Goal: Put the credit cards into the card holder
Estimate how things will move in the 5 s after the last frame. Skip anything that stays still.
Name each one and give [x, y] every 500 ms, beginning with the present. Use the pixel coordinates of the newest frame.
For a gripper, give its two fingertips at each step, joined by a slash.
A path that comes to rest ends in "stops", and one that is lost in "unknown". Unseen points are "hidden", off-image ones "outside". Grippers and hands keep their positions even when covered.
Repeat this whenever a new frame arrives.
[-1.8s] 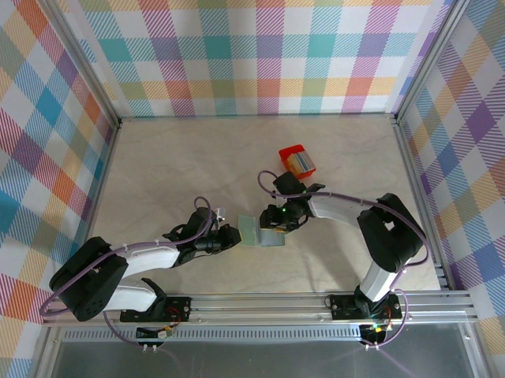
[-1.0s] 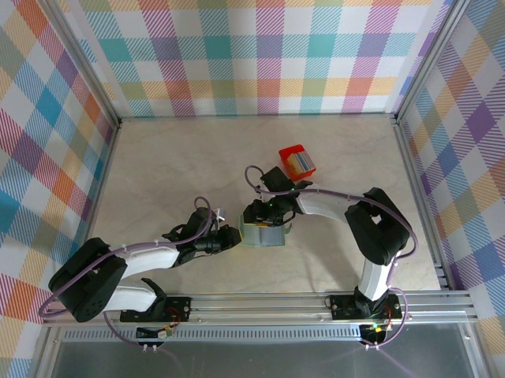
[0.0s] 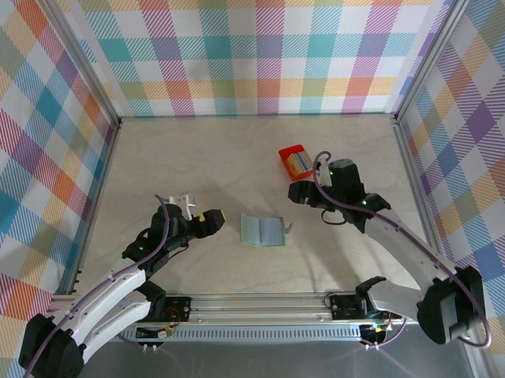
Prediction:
gold credit card: [294, 165] [294, 165] [294, 165] [294, 165] [294, 165] [295, 165] [297, 163] [298, 159] [297, 153] [288, 156] [279, 158]
robot's left gripper: [205, 217]/[222, 214] [196, 195]/[217, 189] [203, 190]/[222, 183] [210, 187]/[227, 180] [212, 185]/[229, 178] [212, 186]/[229, 179] [212, 188]/[228, 181] [212, 190]/[228, 182] [211, 189]/[227, 182] [211, 181]/[224, 173] [215, 176]/[225, 167]
robot's right gripper: [290, 191]/[305, 192] [304, 178]/[324, 176] [296, 169]/[310, 166] [299, 162]/[314, 154] [295, 164]/[310, 154] [298, 165]/[311, 154] [300, 159]/[307, 153] [302, 156]/[305, 153] [300, 143]/[300, 143] [298, 152]/[298, 152] [286, 155]/[286, 155]

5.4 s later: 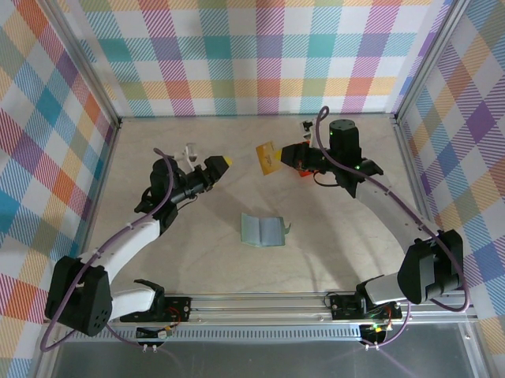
gold credit card: [268, 158] [265, 154] [264, 158] [263, 162] [265, 173] [271, 193] [272, 206] [270, 214] [267, 223] [265, 226] [266, 229]
robot's left gripper: [223, 170]/[231, 162] [240, 160]/[243, 152] [251, 155]/[251, 152] [253, 154]/[253, 154] [241, 167]/[244, 159] [227, 198]/[236, 191] [222, 213]/[233, 207] [239, 220]/[241, 219] [243, 219]/[245, 219] [240, 224]/[241, 223] [236, 226]/[239, 226]
robot's right gripper: [277, 155]/[277, 155] [274, 151]/[274, 151] [267, 153]/[267, 153] [267, 158]/[267, 158] [277, 180]/[277, 180] [282, 204]/[282, 204] [276, 207]/[276, 207] [276, 215]/[276, 215] [273, 223]/[273, 223] stops

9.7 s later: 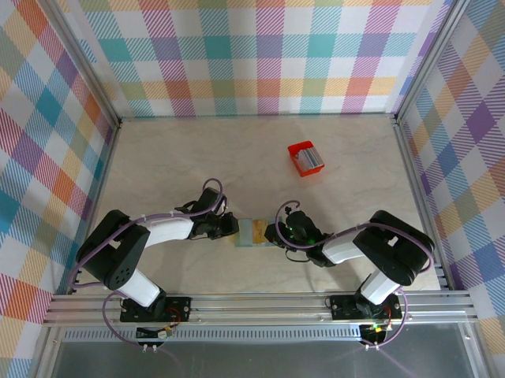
robot's right gripper: [266, 232]/[267, 232] [264, 229]/[273, 231] [264, 222]/[270, 222] [266, 228]/[273, 228] [265, 230]/[272, 230] [263, 232]/[270, 232] [259, 232]/[266, 232] [257, 231]/[263, 231] [259, 219]/[264, 218] [254, 214]/[259, 213] [251, 214]/[256, 213]

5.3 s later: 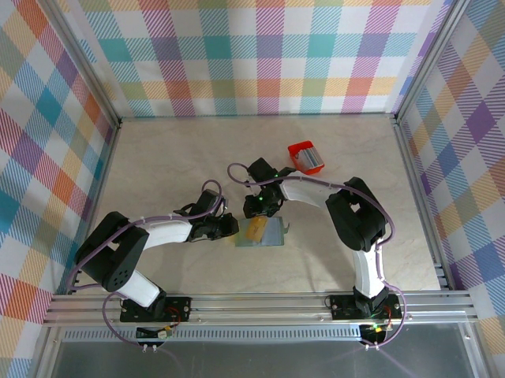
robot's right gripper: [249, 216]/[255, 215] [252, 221]/[257, 219] [252, 227]/[258, 226] [254, 235]/[260, 234] [257, 234]/[263, 234] [261, 233]/[268, 232] [262, 216]/[269, 216] [260, 220]/[266, 220] [257, 222]/[263, 222] [254, 224]/[259, 224] [253, 223]/[259, 223]

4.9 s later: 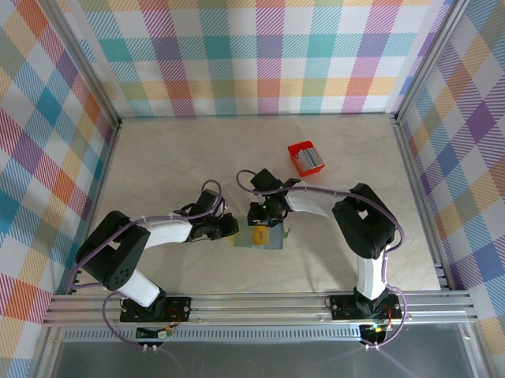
gold credit card: [261, 233] [261, 233] [261, 233] [261, 233] [259, 232] [255, 232] [250, 232] stops
robot's left gripper: [235, 230]/[238, 230] [235, 230]/[237, 230] [235, 230]/[237, 230] [235, 230]/[237, 230] [235, 230]/[237, 230] [235, 230]/[237, 230] [235, 230]/[238, 230] [235, 230]/[238, 230] [235, 229]/[237, 228] [231, 222]/[235, 221] [231, 217]/[236, 216]
robot's right gripper: [252, 225]/[258, 225] [262, 222]/[269, 222] [266, 232]/[272, 233] [267, 234]/[272, 235] [263, 234]/[268, 234] [258, 232]/[263, 232] [252, 231]/[257, 231] [251, 233]/[257, 233] [260, 221]/[269, 222] [265, 226]/[274, 226] [267, 220]/[276, 220]

